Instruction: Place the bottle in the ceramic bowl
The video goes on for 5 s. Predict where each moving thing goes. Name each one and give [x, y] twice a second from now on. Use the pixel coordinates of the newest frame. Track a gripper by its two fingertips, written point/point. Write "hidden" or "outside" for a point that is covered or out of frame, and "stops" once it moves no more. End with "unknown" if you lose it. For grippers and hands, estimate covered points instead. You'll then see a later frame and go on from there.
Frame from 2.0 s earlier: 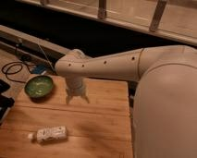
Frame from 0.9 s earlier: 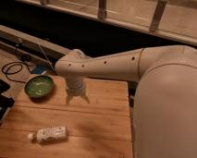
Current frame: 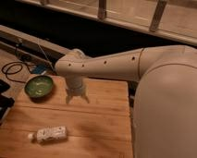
robot's right gripper: [70, 103]/[89, 101] [63, 104]/[82, 99] [39, 113]/[58, 101] [35, 121]/[51, 103] [35, 125]/[51, 109] [36, 129]/[50, 113] [39, 135]/[50, 117] [40, 135]/[51, 117] [41, 138]/[50, 120] [43, 139]/[51, 123] [46, 139]/[53, 123]

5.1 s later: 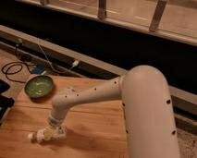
plastic bottle with white label: [49, 134] [49, 134] [50, 131] [51, 126] [53, 114] [57, 100] [57, 96] [47, 87] [37, 79] [35, 77] [37, 76]
robot's right gripper: [46, 139]/[53, 124] [47, 141]/[55, 126] [49, 139]/[53, 131] [52, 135]/[52, 133] [53, 115]/[53, 114] [57, 99]/[58, 98] [57, 99]/[58, 98] [48, 88]/[48, 87] [35, 80]/[35, 79] [37, 76]/[38, 75] [36, 79]/[41, 73]

